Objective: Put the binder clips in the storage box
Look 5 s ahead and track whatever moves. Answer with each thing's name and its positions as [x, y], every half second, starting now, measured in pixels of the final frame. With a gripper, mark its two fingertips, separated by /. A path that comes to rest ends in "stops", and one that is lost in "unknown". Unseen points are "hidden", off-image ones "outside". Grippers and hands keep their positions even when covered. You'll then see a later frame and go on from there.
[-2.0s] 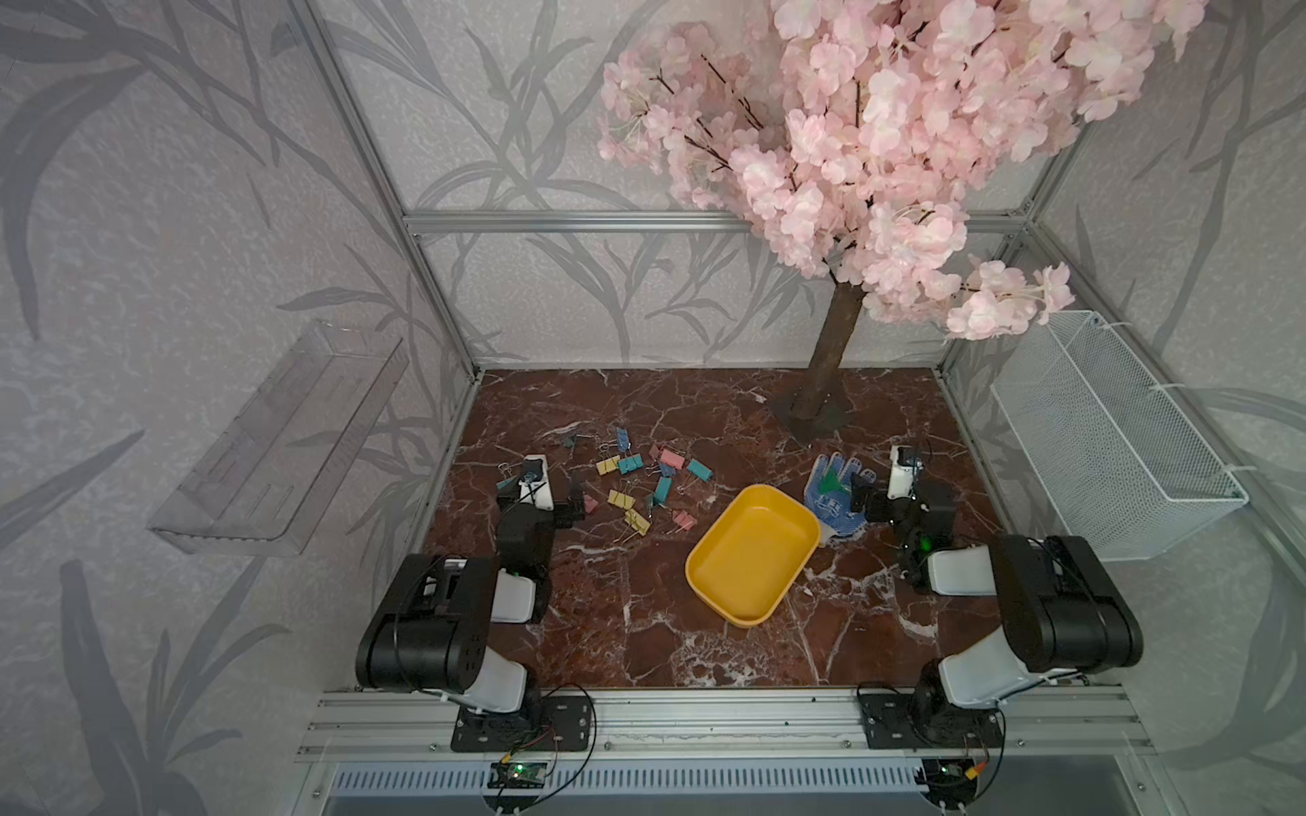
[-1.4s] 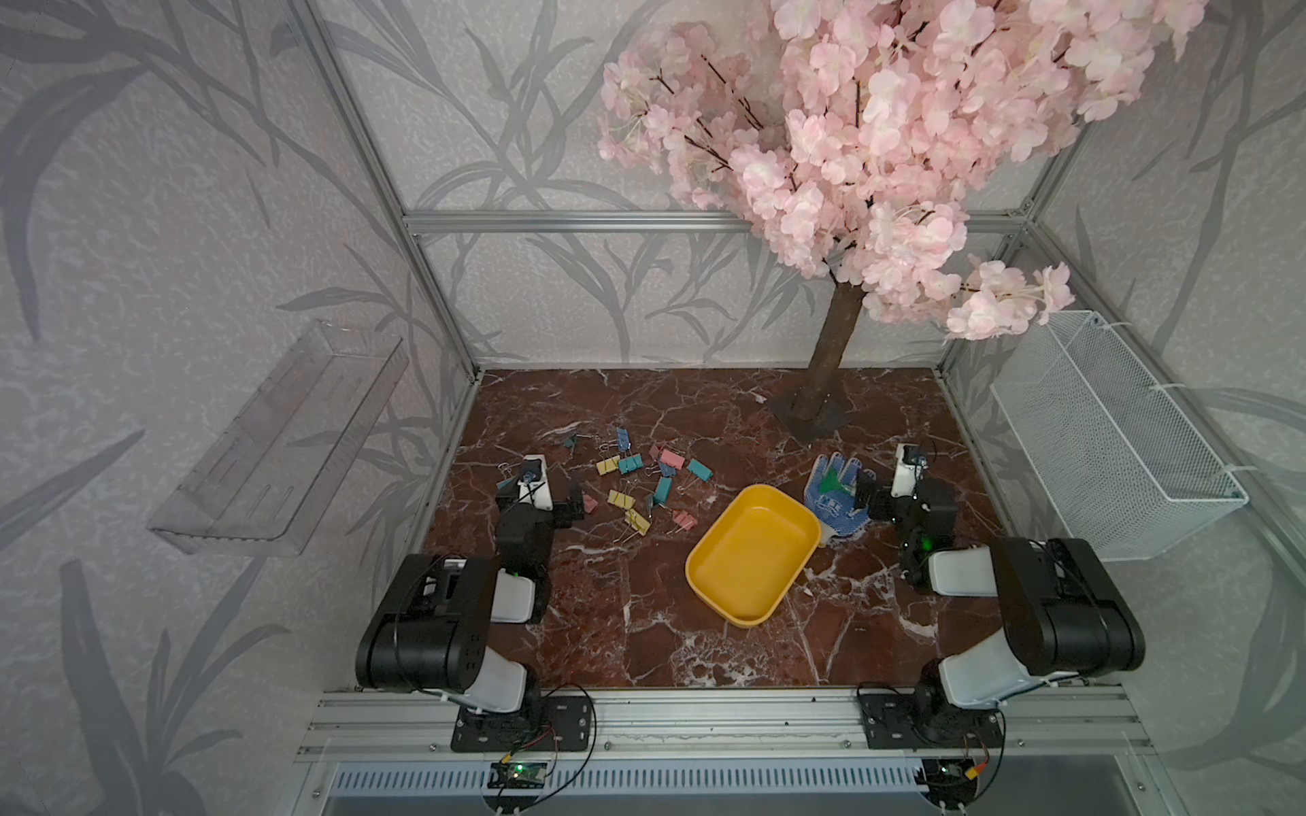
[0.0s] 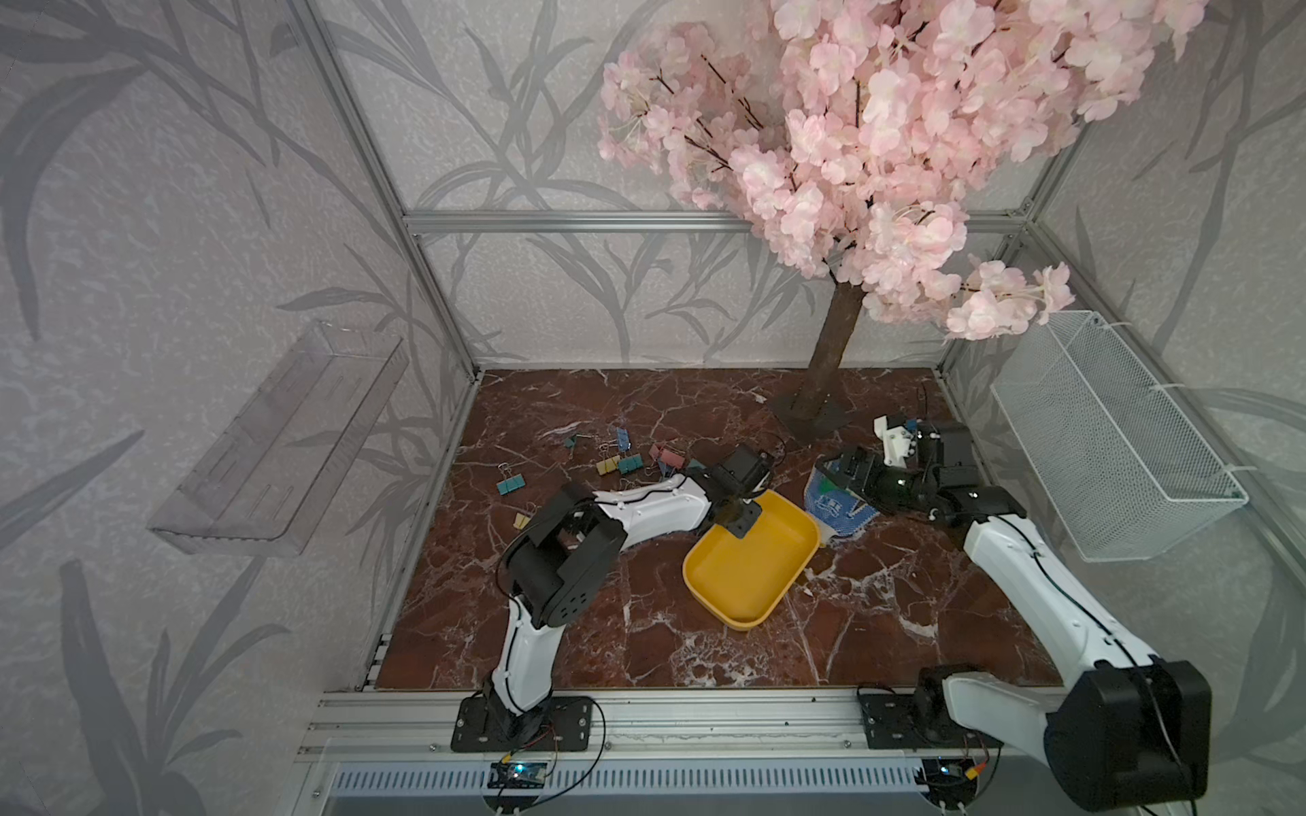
yellow storage box: [751, 557] [753, 559] [745, 592] [741, 612] stops
pink binder clip: hidden [684, 520] hidden hidden [684, 520] hidden hidden [706, 539] hidden hidden [700, 532]
robot's left gripper: [731, 503]/[748, 516] [753, 504]/[756, 506] [771, 542]/[772, 545] [765, 528]/[778, 567] [593, 426]/[645, 426] [555, 469]/[602, 450] stops
robot's right gripper: [815, 463]/[849, 484] [816, 465]/[849, 485] [816, 470]/[850, 489] [802, 469]/[839, 486] [709, 509]/[755, 508] [671, 526]/[708, 516] [675, 524]/[696, 517] [698, 513]/[713, 508] [686, 533]/[715, 521] [695, 539]/[703, 534] [705, 520]/[707, 519]

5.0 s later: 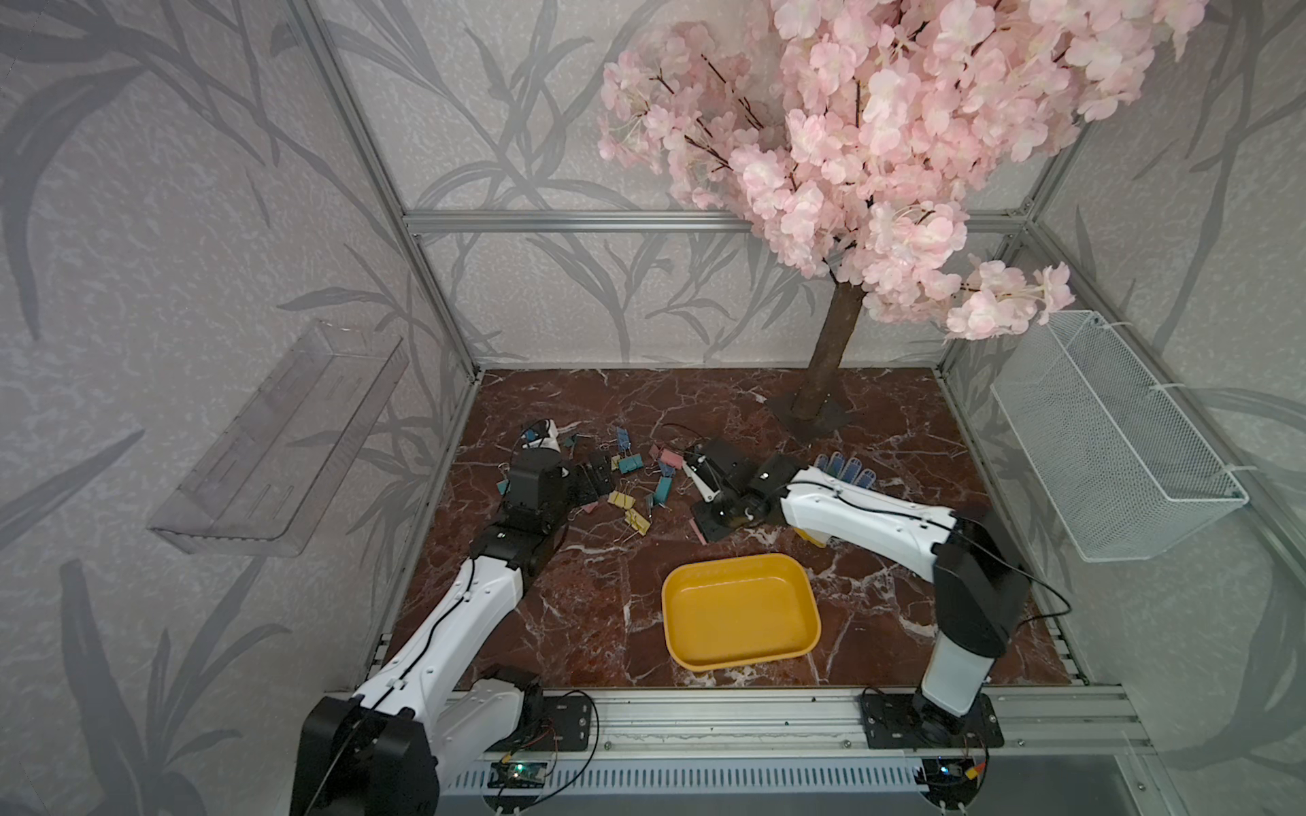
pink binder clip: [700, 532] [699, 568] [692, 602] [694, 612] [694, 612] [694, 612] hidden [690, 608] stops
yellow binder clip: [637, 522] [637, 522] [637, 523] [640, 525] [650, 522] [671, 504] hidden [706, 622] stops
robot's left gripper: [559, 471]/[607, 455] [581, 480]/[619, 471] [609, 503]/[634, 496] [627, 511]/[638, 507] [625, 517]/[626, 517] [715, 525]/[716, 526] [703, 599]/[706, 601] [651, 489]/[671, 493] [638, 505]/[657, 509] [650, 515]/[651, 515] [680, 487]/[681, 487]
robot's right gripper: [705, 520]/[707, 519] [707, 578]/[709, 578] [694, 584]/[712, 575] [704, 552]/[737, 535] [745, 526]/[785, 521] [782, 501]/[817, 517] [772, 505]/[807, 521] [767, 503]/[802, 517] stops

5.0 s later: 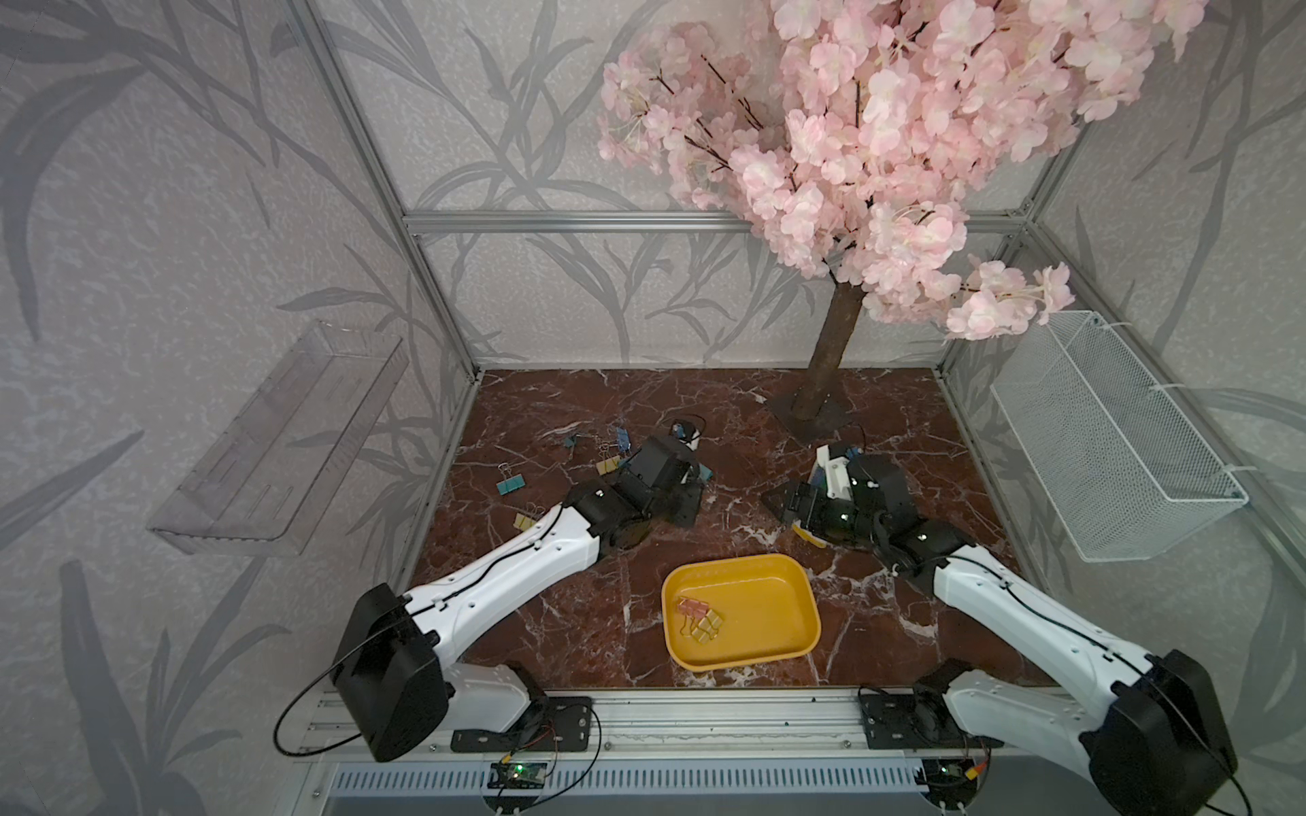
yellow binder clip: hidden [620, 500] [620, 500] hidden [620, 500] hidden hidden hidden hidden [698, 604] [698, 604]
robot's left gripper: [689, 490]/[690, 490] [691, 607]/[692, 609] [686, 591]/[697, 602] [628, 469]/[646, 471] [619, 479]/[645, 485] [624, 485]/[628, 485] [640, 467]/[641, 467] [726, 556]/[727, 557] [689, 580]/[700, 587] [595, 482]/[614, 477] [559, 514]/[583, 484]

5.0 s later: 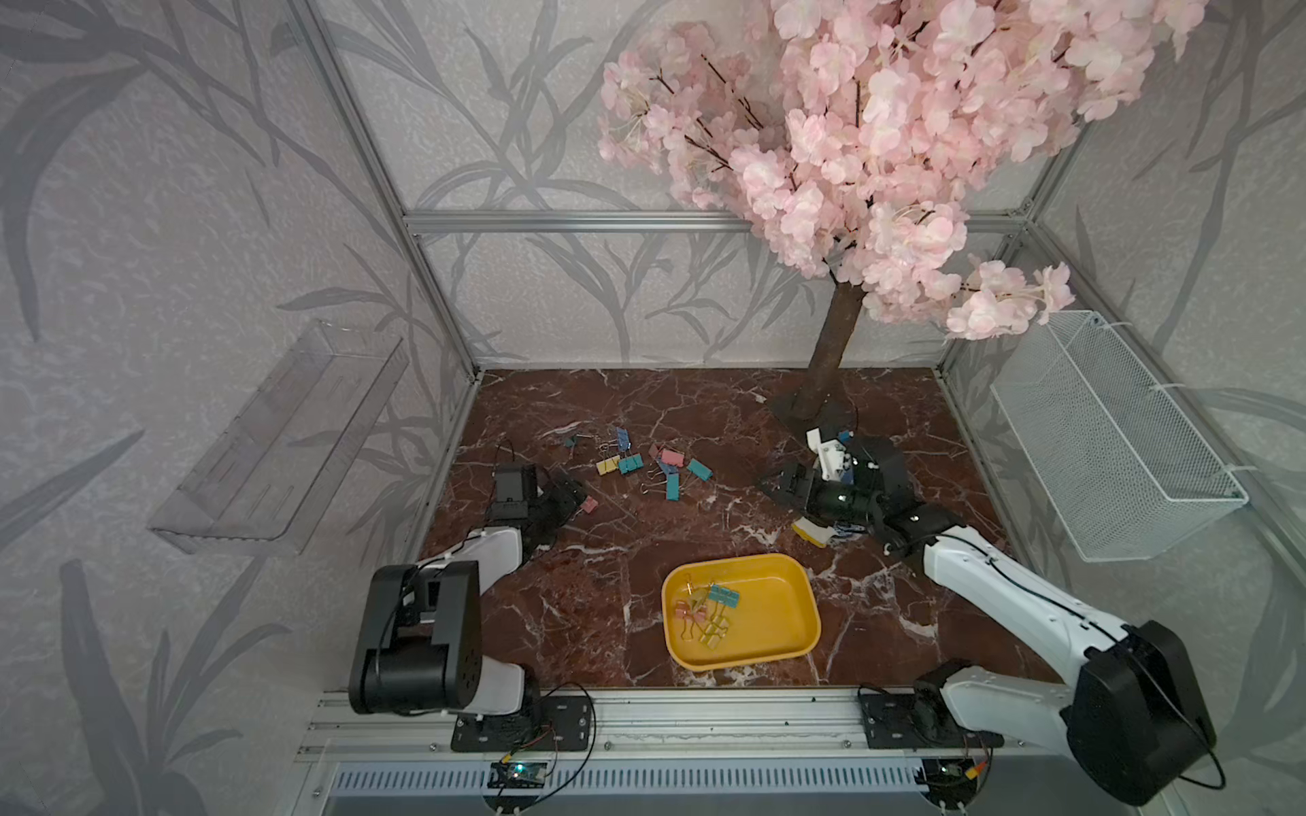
pink binder clip: [584, 500] [584, 500] [588, 498] [631, 477] hidden hidden [698, 624] stops
robot's left gripper: [563, 514]/[585, 485] [578, 500]/[586, 489] [580, 493]/[580, 492] [655, 467]/[656, 467] [731, 589]/[732, 590] [697, 619]/[704, 629] [667, 496]/[681, 500] [633, 469]/[648, 467] [608, 456]/[625, 450] [616, 438]/[633, 436] [628, 446]/[633, 445]

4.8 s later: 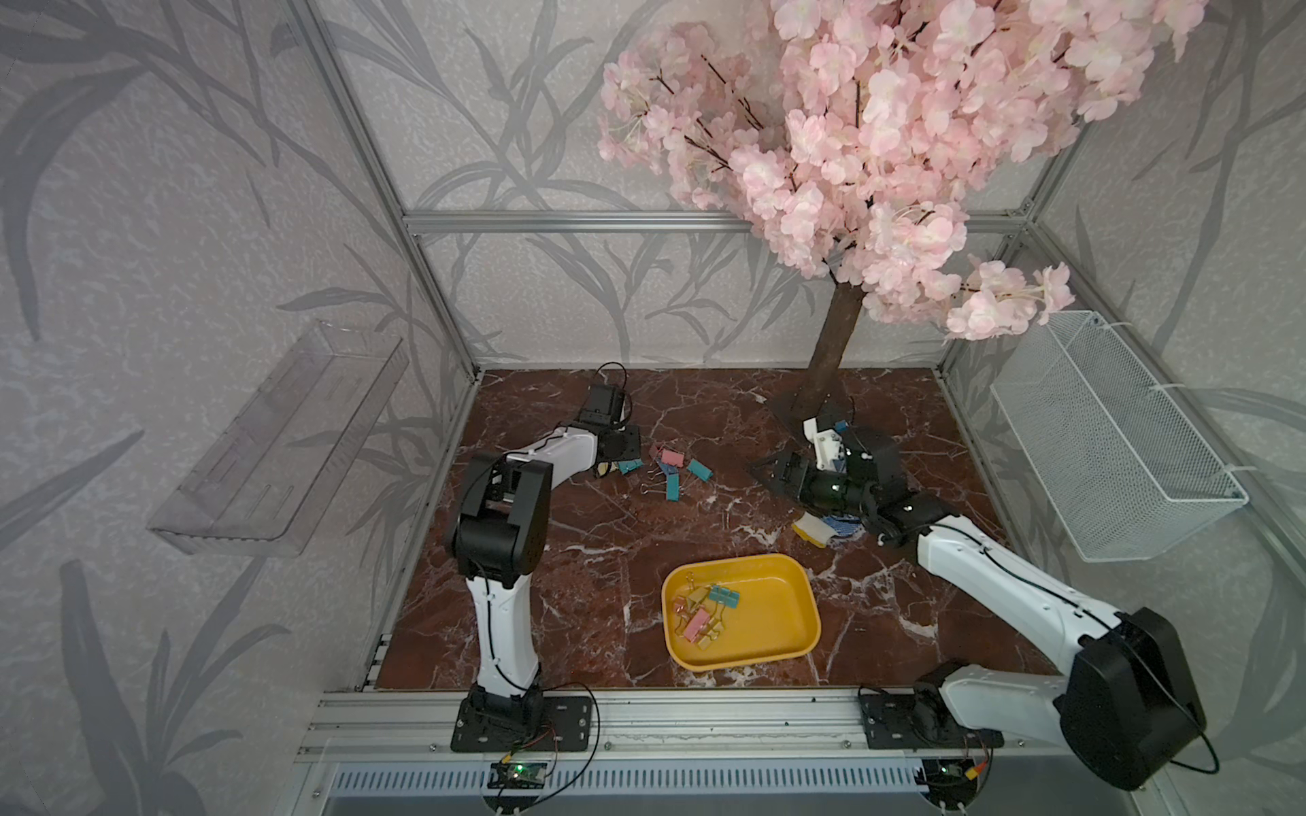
teal binder clip: [631, 463] [674, 505] [717, 548] [743, 573] hidden hidden [735, 630] stops
yellow binder clip: hidden hidden hidden [526, 524] [526, 524] hidden [526, 524] [525, 526] [564, 505] [720, 512] hidden
robot's left gripper: [624, 445]/[633, 444] [635, 448]/[636, 448] [683, 448]/[684, 448] [736, 598]/[737, 599] [732, 601]/[738, 609] [681, 523]/[695, 527] [530, 480]/[544, 474] [523, 507]/[535, 504] [544, 496]/[545, 496] [714, 495]/[715, 495] [723, 590]/[724, 591]
robot's right gripper: [747, 468]/[777, 485] [748, 468]/[778, 485] [750, 459]/[777, 479] [753, 457]/[778, 479] [753, 459]/[778, 481] [748, 458]/[774, 479] [731, 462]/[759, 478] [733, 461]/[760, 478] [733, 461]/[760, 478] [748, 442]/[771, 464] [760, 440]/[781, 465]

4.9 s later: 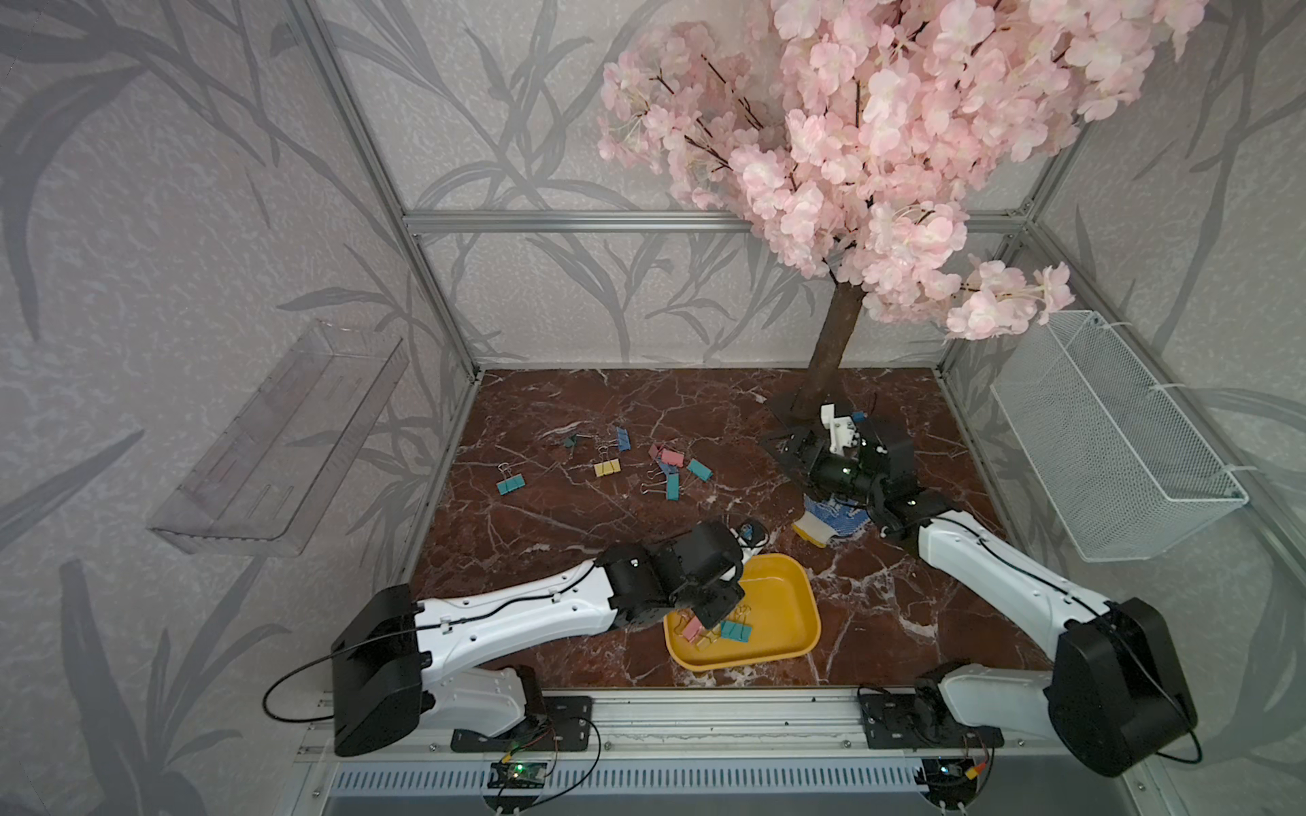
teal binder clip: [510, 483] [510, 483] hidden hidden hidden [512, 486] [530, 493] [539, 494] [697, 529] hidden hidden
robot's left gripper: [730, 581]/[731, 582] [713, 597]/[720, 606] [663, 499]/[669, 501] [506, 477]/[518, 465] [484, 472]/[502, 450] [506, 469]/[514, 461] [534, 480]/[541, 476] [536, 474]/[537, 473] [694, 480]/[695, 480] [743, 572]/[744, 573] [742, 577]/[748, 591]

